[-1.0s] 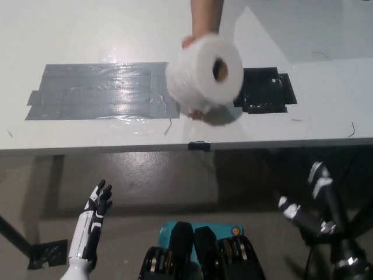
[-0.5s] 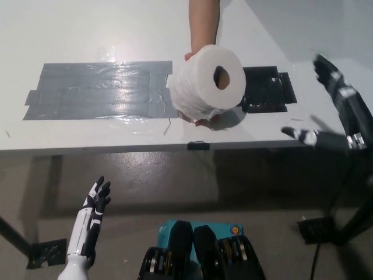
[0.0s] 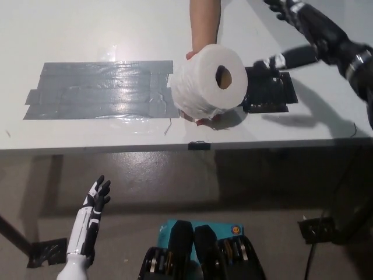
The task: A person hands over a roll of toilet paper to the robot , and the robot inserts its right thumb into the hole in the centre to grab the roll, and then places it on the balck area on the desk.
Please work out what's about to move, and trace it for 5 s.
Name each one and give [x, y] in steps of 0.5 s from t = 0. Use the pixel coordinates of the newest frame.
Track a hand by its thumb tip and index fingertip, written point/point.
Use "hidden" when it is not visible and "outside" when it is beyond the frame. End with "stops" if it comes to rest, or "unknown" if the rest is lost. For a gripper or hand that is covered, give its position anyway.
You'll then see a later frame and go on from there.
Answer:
white toilet paper roll: [209, 82] [213, 81] [210, 81] [210, 81] [209, 83] [215, 81] [209, 78] [205, 79] [213, 72] [233, 51] [261, 27]
left robot hand: [107, 189]/[103, 176] [110, 185]/[105, 172] [112, 189]/[108, 168] [114, 188]/[110, 167] [118, 190]/[112, 167] [118, 188]/[114, 164] [120, 187]/[115, 163] [121, 188]/[116, 164] [120, 189]/[115, 165] [119, 191]/[115, 168] [118, 191]/[115, 168]
right robot hand: [254, 65]/[260, 0] [228, 60]/[232, 6] [230, 79]/[228, 23] [226, 81]/[223, 26] [220, 85]/[217, 38] [227, 81]/[221, 40] [217, 76]/[214, 39] [213, 77]/[218, 46] [233, 76]/[241, 64] [254, 62]/[257, 70] [279, 31]/[288, 35]
human hand: [187, 58]/[184, 116] [191, 57]/[187, 115] [188, 58]/[185, 115] [188, 58]/[185, 115] [187, 59]/[184, 116] [192, 60]/[190, 115] [184, 59]/[185, 115] [180, 54]/[179, 113] [177, 41]/[177, 101] [173, 42]/[178, 81] [174, 0]/[176, 6]

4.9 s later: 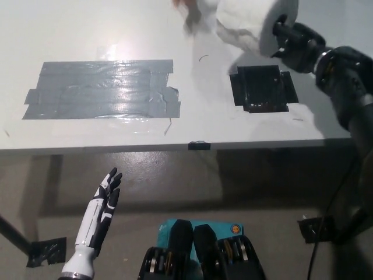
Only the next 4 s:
white toilet paper roll: [257, 23] [271, 39] [272, 49] [264, 58] [266, 58] [266, 58] [266, 58] [266, 58] [263, 59]
left robot hand: [117, 191]/[115, 169] [119, 192]/[115, 168] [122, 191]/[116, 167] [122, 190]/[116, 166] [122, 190]/[117, 166] [122, 173]/[117, 149] [122, 162]/[119, 139] [123, 160]/[121, 138] [123, 154]/[121, 133]
right robot hand: [276, 27]/[281, 38] [286, 41]/[306, 27] [287, 46]/[300, 21] [284, 56]/[287, 29] [285, 24]/[295, 5] outside [301, 15]/[323, 0] [283, 86]/[290, 36] [268, 163]/[286, 93]

